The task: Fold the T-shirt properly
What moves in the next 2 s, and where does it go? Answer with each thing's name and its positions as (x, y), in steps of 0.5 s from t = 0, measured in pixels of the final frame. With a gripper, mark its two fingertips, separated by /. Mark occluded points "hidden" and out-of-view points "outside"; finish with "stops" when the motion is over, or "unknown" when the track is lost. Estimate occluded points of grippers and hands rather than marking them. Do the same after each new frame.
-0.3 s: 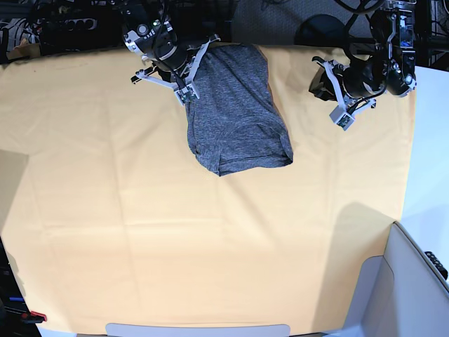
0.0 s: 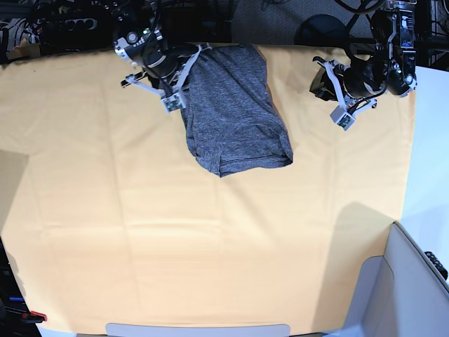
robot's left gripper: (319, 94)/(313, 90) (379, 86)/(372, 84) (371, 19)/(367, 19) (309, 10)/(306, 10) (276, 16)/(273, 16)
robot's right gripper: (174, 80)/(173, 81) (109, 81)/(109, 81) outside outside (179, 9)/(179, 9)

